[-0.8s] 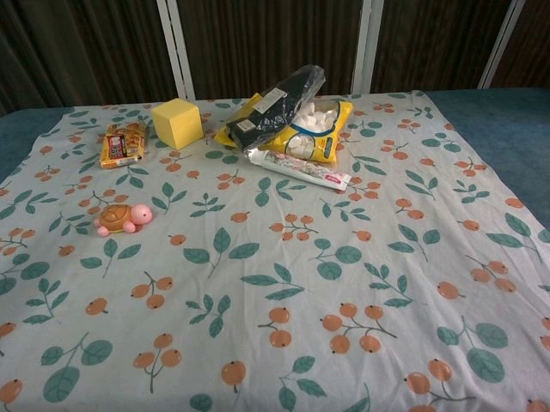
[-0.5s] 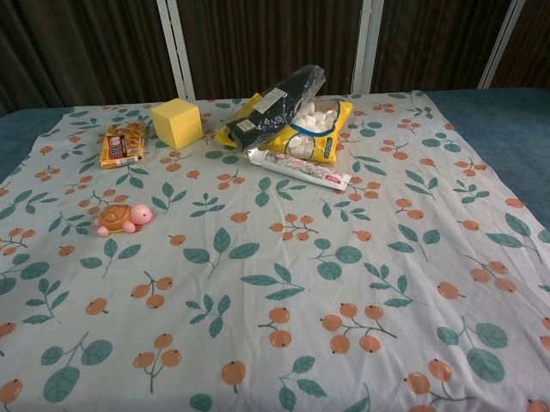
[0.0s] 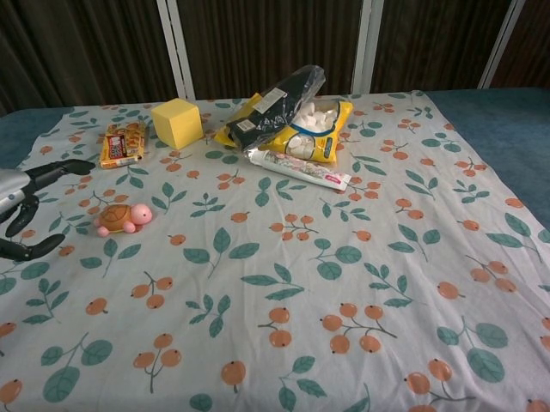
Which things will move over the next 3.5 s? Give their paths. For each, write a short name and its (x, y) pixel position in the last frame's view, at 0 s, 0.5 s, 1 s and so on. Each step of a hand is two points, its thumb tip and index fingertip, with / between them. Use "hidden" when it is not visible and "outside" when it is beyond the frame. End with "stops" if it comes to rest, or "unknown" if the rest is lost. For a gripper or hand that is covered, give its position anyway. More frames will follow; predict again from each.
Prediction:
pink and orange toy turtle: (122, 219) (124, 217) (122, 215) (119, 216) (124, 217) (119, 219) (113, 211) (120, 221)
five-fingered robot hand: (64, 237)/(90, 171) (94, 229)/(108, 191) (111, 222)/(113, 204) (111, 221)/(106, 208) (116, 226)/(136, 178) (114, 228)/(121, 201) (112, 218)/(107, 201) (116, 229)/(120, 209)

